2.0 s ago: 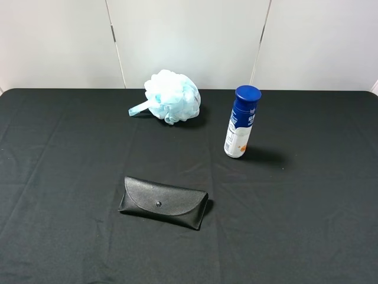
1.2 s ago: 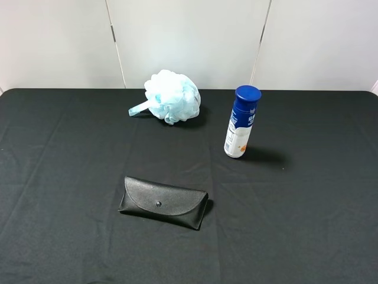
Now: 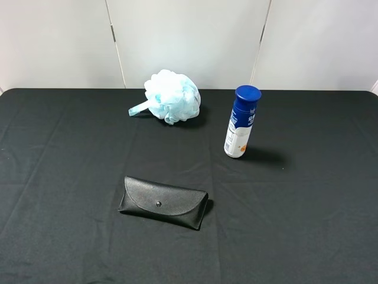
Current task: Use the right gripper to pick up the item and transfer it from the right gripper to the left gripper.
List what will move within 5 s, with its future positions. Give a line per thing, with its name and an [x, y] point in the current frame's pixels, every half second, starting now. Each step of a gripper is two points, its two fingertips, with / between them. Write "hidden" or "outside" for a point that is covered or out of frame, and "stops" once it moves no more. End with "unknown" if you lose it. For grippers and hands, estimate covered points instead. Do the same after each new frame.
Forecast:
blue and white bottle: [242, 122] [242, 122] [242, 122] [242, 122] [242, 122] [242, 122] [242, 122] [243, 122] [244, 120] [247, 96] [252, 68]
right gripper: outside [330, 46]/[377, 41] [282, 55]/[330, 42] [247, 78]/[288, 64] [235, 95]/[274, 82] [229, 112]/[266, 99] [225, 124]/[261, 112] [235, 122]/[255, 115] [235, 120]/[255, 113] [237, 96]/[259, 89] [241, 67]/[266, 62]

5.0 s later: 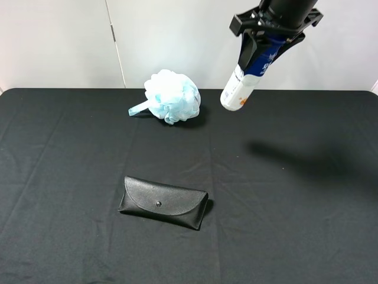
blue and white bottle: [252, 69] [246, 53] [234, 42] [196, 51] [185, 54] [177, 69] [170, 74] [160, 90] [145, 103] [139, 102] [136, 101]
left gripper: outside outside outside outside outside outside outside outside [49, 152]/[18, 94] [112, 157]/[86, 101] [141, 167]/[122, 108]
right gripper: [242, 68]/[266, 63] [233, 51]/[259, 49] [222, 34]/[248, 40] [181, 46]/[209, 47] [171, 53]/[194, 50] [166, 69]/[182, 61] [161, 73]/[175, 65] [155, 88]/[167, 78] [141, 100]/[153, 88] [134, 97]/[148, 86] [131, 95]/[145, 85]

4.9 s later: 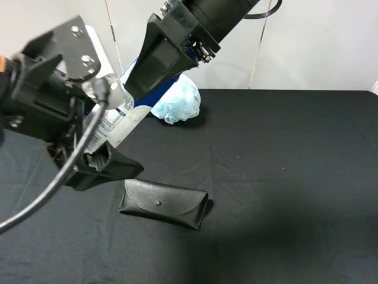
blue and white bottle: [136, 101] [135, 101] [137, 101] [142, 102] stops
left gripper: [141, 170]/[121, 106] [138, 150]/[124, 114] [137, 151]/[124, 116] [136, 154]/[124, 119] stops
right gripper: [131, 95]/[145, 85] [131, 94]/[145, 84] [133, 96]/[148, 83] [146, 107]/[163, 73] [172, 92]/[185, 60] [201, 71]/[215, 41] [236, 34]/[251, 11] outside outside outside outside

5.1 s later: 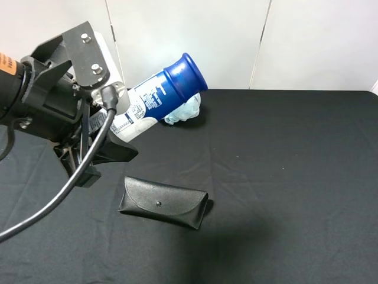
blue and white bottle: [145, 103] [145, 103] [145, 102] [127, 95] [87, 80] [53, 73] [49, 94] [63, 115] [74, 128] [79, 138] [82, 141]
left gripper: [136, 154]/[124, 119] [136, 154]/[124, 119] [136, 154]/[124, 118] [123, 144]/[107, 112] [93, 124]/[67, 98] [67, 110]/[35, 91] [62, 123]/[34, 109] [72, 139]/[49, 128] [82, 150]/[61, 140] [87, 158]/[67, 148] [89, 160]/[69, 151]

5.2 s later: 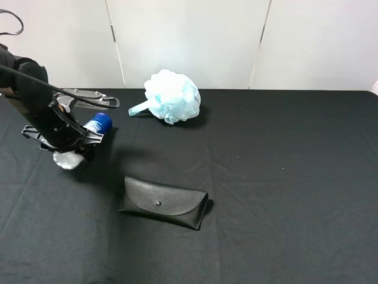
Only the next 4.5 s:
blue and white bottle: [83, 141] [91, 144] stops
left gripper: [90, 159]/[70, 150] [100, 159]/[57, 156] [92, 151]/[45, 148] [74, 139]/[27, 134] [28, 119]/[0, 114] outside outside outside outside outside

